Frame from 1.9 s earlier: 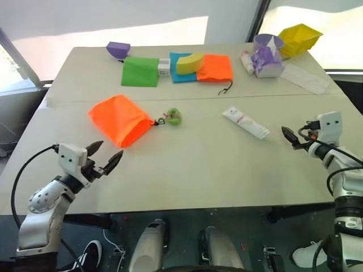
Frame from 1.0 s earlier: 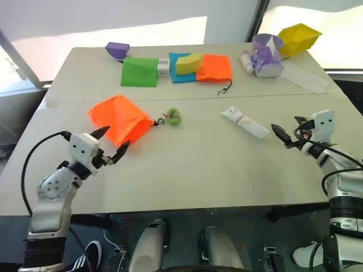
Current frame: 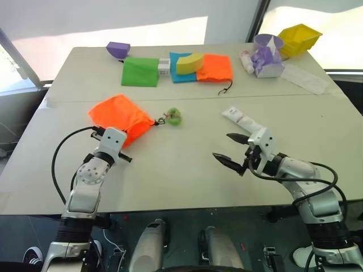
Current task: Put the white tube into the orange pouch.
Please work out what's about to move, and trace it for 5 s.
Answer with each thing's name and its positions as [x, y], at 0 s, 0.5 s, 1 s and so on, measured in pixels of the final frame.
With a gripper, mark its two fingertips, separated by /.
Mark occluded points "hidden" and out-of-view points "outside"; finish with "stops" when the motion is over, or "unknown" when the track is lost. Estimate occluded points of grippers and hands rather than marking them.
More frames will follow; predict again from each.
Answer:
orange drawstring pouch: [121, 120] [124, 123] [131, 133] [133, 145] [132, 149] [132, 148] [138, 144] [145, 144] [152, 143] [151, 146] [153, 147]
green fuzzy ring charm: [174, 117] [174, 117] [174, 117] [170, 119] [168, 120] [169, 120] [169, 122] [174, 129] [182, 136] stops
white tube: [246, 123] [246, 123] [246, 123] [242, 123] [239, 121] stops
left gripper: [121, 130]/[127, 133] [136, 133]/[140, 135] [150, 143]/[154, 144] [156, 151]/[159, 154] [158, 154]/[162, 156] [156, 151]/[161, 152] [155, 145]/[157, 146] [149, 151]/[151, 153] [141, 154]/[142, 155] [147, 155]/[149, 157] [152, 156]/[154, 158]
right gripper: [212, 153]/[226, 134] [220, 145]/[235, 127] [180, 142]/[192, 119] [155, 150]/[156, 120] [149, 141]/[148, 131] [154, 134]/[153, 131] [169, 134]/[168, 132] [172, 143]/[172, 140] [170, 147]/[170, 145] [181, 158]/[184, 144] [223, 128]/[235, 115]

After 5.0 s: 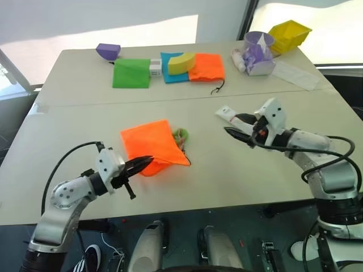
orange drawstring pouch: [153, 147] [154, 149] [155, 149] [155, 149] [155, 148] [155, 148] [154, 149] [150, 147] [147, 146] [146, 148] [146, 149]
white tube: [239, 121] [240, 121] [240, 122] [230, 121] [198, 181] hidden hidden hidden hidden hidden hidden
left gripper: [152, 156]/[154, 158] [157, 159]/[159, 161] [159, 158]/[160, 160] [159, 158]/[161, 160] [158, 155]/[160, 158] [161, 158]/[162, 161] [164, 163]/[166, 166] [165, 162]/[167, 164] [166, 162]/[167, 164] [158, 167]/[160, 169] [152, 173]/[154, 175]
right gripper: [223, 128]/[235, 115] [243, 131]/[254, 123] [244, 133]/[252, 125] [237, 135]/[245, 125] [213, 196]/[218, 179] [195, 195]/[200, 179] [181, 174]/[186, 162] [162, 164]/[168, 154] [158, 161]/[162, 149] [162, 169]/[170, 153] [180, 145]/[192, 130]

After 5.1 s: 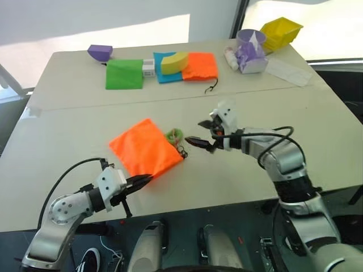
green fuzzy ring charm: [174, 137] [184, 138] [194, 139] [199, 141] [202, 134] [202, 121] [196, 118] stops
left gripper: [151, 175]/[153, 177] [153, 173]/[155, 175] [155, 171]/[157, 174] [157, 168]/[160, 174] [163, 151]/[172, 169] [185, 136]/[195, 152] [194, 138]/[202, 151] [196, 142]/[200, 147] [195, 143]/[198, 145] [196, 143]/[200, 147] [196, 144]/[204, 152]
right gripper: [184, 138]/[197, 124] [190, 139]/[199, 129] [197, 139]/[201, 134] [200, 141]/[202, 138] [203, 133]/[205, 131] [203, 121]/[205, 118] [198, 118]/[200, 116] stops

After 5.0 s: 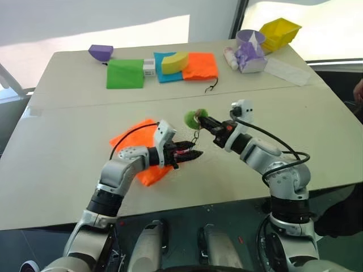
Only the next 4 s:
orange drawstring pouch: [147, 152] [147, 152] [147, 152] [147, 151] [146, 149] [144, 148] stops
green fuzzy ring charm: [196, 119] [192, 117] [189, 116] [189, 117] [204, 100] [212, 101] [215, 112] [209, 136] [210, 139]
left gripper: [196, 144]/[204, 152] [200, 139]/[209, 148] [203, 143]/[205, 145] [200, 142]/[202, 143] [195, 147]/[196, 148] [186, 151]/[188, 155] [179, 153]/[183, 160] [159, 141]/[168, 155] [125, 127]/[137, 138]
right gripper: [197, 118]/[200, 116] [193, 117]/[196, 114] [191, 116]/[193, 114] [191, 116]/[193, 114] [206, 99]/[208, 98] [213, 100]/[216, 98] [216, 111]/[218, 109] [212, 142]/[216, 134] [219, 164]/[227, 142]

